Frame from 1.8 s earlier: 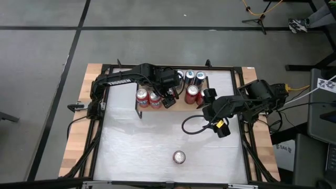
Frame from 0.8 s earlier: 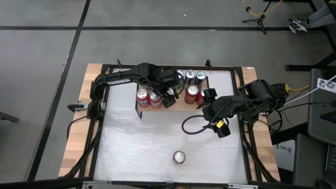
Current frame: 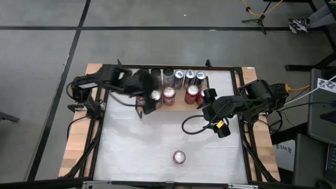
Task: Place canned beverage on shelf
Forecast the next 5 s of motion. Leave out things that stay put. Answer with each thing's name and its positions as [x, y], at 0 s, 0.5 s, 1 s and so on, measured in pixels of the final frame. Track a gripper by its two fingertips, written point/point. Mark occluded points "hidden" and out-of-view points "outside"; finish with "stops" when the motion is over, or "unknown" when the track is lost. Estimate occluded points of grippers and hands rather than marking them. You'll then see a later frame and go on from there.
robot's left gripper: [155, 88]/[160, 102] [135, 99]/[140, 114] [138, 117]/[142, 131] [142, 122]/[146, 136] stops
robot's right gripper: [203, 126]/[198, 109] [199, 129]/[196, 112] [185, 154]/[179, 139] [181, 161]/[180, 146] [183, 170]/[185, 154] [178, 167]/[182, 152] [178, 166]/[182, 152] [176, 164]/[180, 150] stops

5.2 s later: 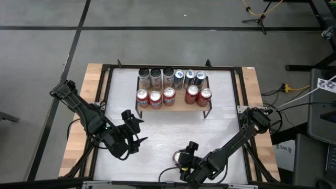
pale pink soda can: [179, 157] [180, 157] [178, 152] [179, 150] [180, 148] [181, 140] [182, 121] [181, 106] [181, 102] stops
robot's left gripper: [144, 122]/[148, 137] [144, 117]/[145, 133] [126, 101]/[126, 117] [129, 111]/[126, 126] [134, 117]/[131, 131] [138, 116]/[135, 131] [139, 118]/[137, 132] stops
robot's right gripper: [175, 163]/[179, 151] [176, 162]/[179, 152] [176, 157]/[178, 146] [176, 156]/[177, 145] [176, 156]/[177, 145] [179, 149]/[180, 138] [181, 127]/[182, 114] [179, 111]/[180, 99] [179, 105]/[180, 94] stops

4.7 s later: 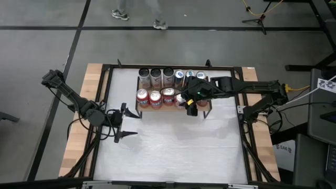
robot's left gripper: [140, 119]/[138, 133] [140, 119]/[138, 133] [140, 119]/[138, 133] [140, 119]/[138, 133] [140, 119]/[138, 133] [140, 119]/[138, 133] [140, 119]/[138, 133] [141, 116]/[139, 130] [142, 104]/[141, 115] [129, 93]/[129, 97] [131, 95]/[131, 95]
robot's right gripper: [179, 104]/[180, 93] [178, 105]/[179, 94] [179, 104]/[180, 93] [179, 104]/[180, 93] [179, 105]/[180, 92] [179, 105]/[180, 92] [181, 100]/[182, 85] [184, 103]/[183, 88] [198, 90]/[198, 86] [213, 94]/[213, 93] [221, 98]/[221, 97]

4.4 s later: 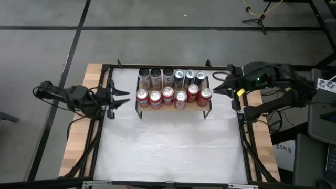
robot's left gripper: [131, 94]/[131, 100] [131, 96]/[131, 96] [130, 95]/[130, 95] [131, 98]/[131, 98] [132, 103]/[132, 103] stops
robot's right gripper: [213, 91]/[213, 90] [219, 97]/[219, 95] [222, 104]/[221, 103] [219, 108]/[219, 106] [215, 112]/[215, 111] [211, 114]/[211, 113] [208, 115]/[208, 114] [210, 114]/[210, 113] [211, 113]/[211, 112] stops

